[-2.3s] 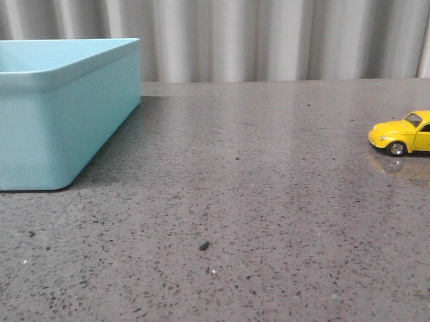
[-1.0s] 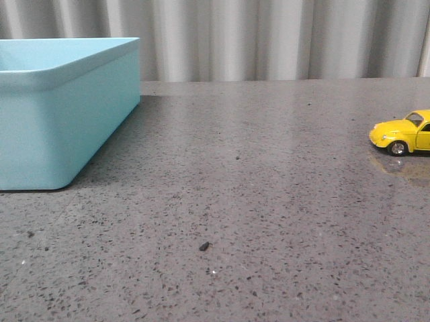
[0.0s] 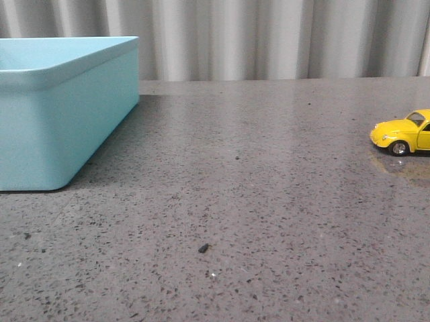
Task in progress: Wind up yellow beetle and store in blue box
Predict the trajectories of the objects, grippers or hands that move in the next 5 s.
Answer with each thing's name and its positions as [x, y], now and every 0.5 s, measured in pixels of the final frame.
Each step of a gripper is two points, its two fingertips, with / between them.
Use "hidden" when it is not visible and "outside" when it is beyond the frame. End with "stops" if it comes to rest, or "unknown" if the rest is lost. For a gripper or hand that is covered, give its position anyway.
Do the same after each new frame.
yellow toy beetle car: [408, 134] [408, 134] [408, 134] [408, 134] [408, 134] [408, 134] [406, 134] [405, 134] [410, 134] [426, 136] [414, 134]
right gripper: outside outside outside outside outside [426, 98]/[423, 94] [427, 106]/[424, 102] [427, 113]/[425, 109] [427, 113]/[425, 109] outside outside

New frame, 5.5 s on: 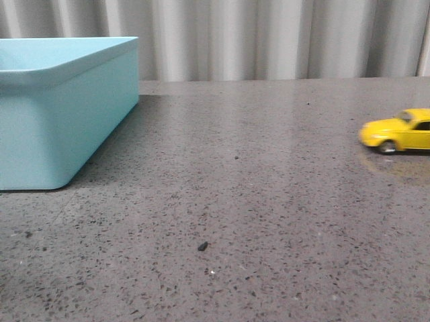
yellow toy beetle car: [401, 132] [247, 130] [155, 129] stops
left gripper: outside outside outside outside [174, 5]/[184, 0] [159, 26]/[168, 6] [157, 68]/[167, 44] [157, 114]/[168, 89] [153, 131]/[165, 106] [162, 132]/[173, 108] [156, 142]/[163, 123]

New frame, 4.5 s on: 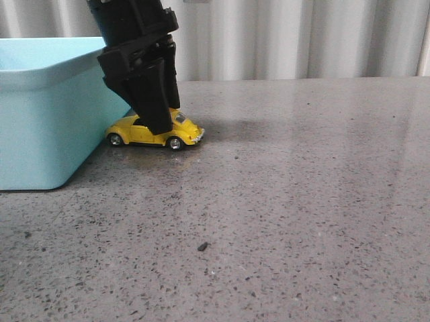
yellow toy beetle car: [155, 129] [157, 129] hidden hidden [23, 3] hidden hidden hidden hidden hidden hidden
left gripper: [162, 132]/[173, 108] [156, 142]/[163, 123] outside outside [30, 5]/[24, 1] [31, 44]/[21, 36] [32, 63]/[14, 55] [33, 82]/[7, 73] outside outside outside

